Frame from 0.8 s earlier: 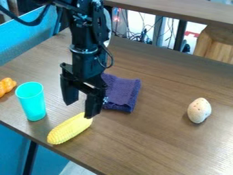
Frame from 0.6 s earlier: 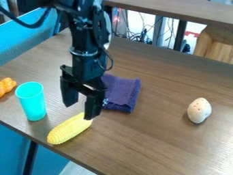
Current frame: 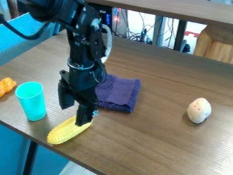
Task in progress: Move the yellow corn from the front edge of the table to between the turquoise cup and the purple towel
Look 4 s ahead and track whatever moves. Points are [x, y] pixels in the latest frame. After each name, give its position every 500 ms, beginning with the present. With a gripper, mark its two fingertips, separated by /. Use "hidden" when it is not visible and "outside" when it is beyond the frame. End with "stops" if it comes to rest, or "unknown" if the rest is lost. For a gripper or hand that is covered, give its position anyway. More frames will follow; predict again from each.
yellow corn cob: [70, 128] [69, 128] [67, 129] [59, 92] [51, 55] [55, 71] [57, 77] [57, 79] [58, 80]
black robot gripper: [68, 107]/[82, 124] [66, 119]/[80, 135] [66, 125]/[78, 138] [57, 90]/[70, 99] [48, 55]/[63, 60] [51, 71]/[65, 75] [53, 78]/[67, 81] [52, 80]/[68, 85] [51, 82]/[69, 87]

